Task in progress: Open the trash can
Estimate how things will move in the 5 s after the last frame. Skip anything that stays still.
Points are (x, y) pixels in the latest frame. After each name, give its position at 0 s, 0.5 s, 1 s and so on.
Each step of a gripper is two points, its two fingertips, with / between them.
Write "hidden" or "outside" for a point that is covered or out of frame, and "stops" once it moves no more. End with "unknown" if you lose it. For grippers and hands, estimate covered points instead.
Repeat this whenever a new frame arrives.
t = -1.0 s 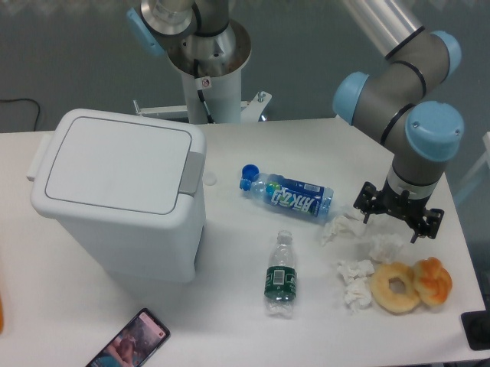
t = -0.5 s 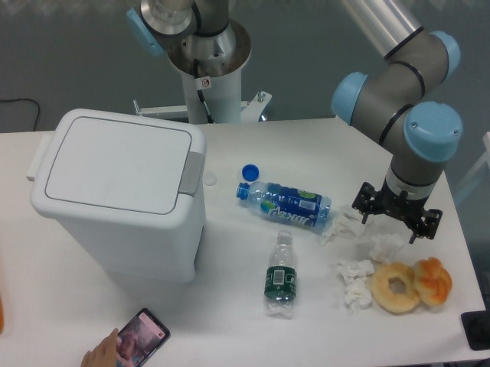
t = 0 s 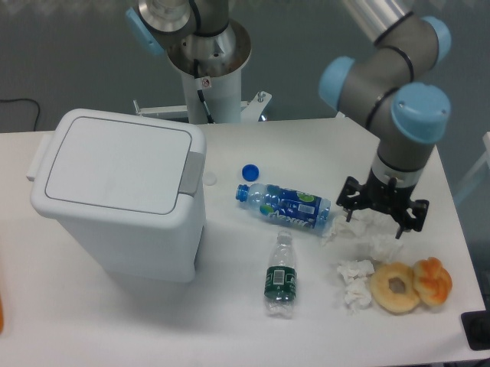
white trash can: (122, 192) (122, 192) (122, 192) (122, 192) (122, 192) (121, 192) (119, 190) (110, 179) stops
blue plastic bottle: (286, 205) (288, 197) (289, 194) (288, 198) (286, 204) (287, 202) (289, 196) (289, 195) (288, 200) stops
gripper: (399, 232)/(354, 216) (371, 219)/(317, 211) (297, 204)/(293, 203) (216, 176)/(216, 176) (207, 177)/(207, 177) (201, 180)/(201, 180) (198, 181)/(198, 181) (199, 183)/(199, 183) (214, 184)/(207, 182) (298, 187)/(243, 181) (372, 217)/(324, 207)

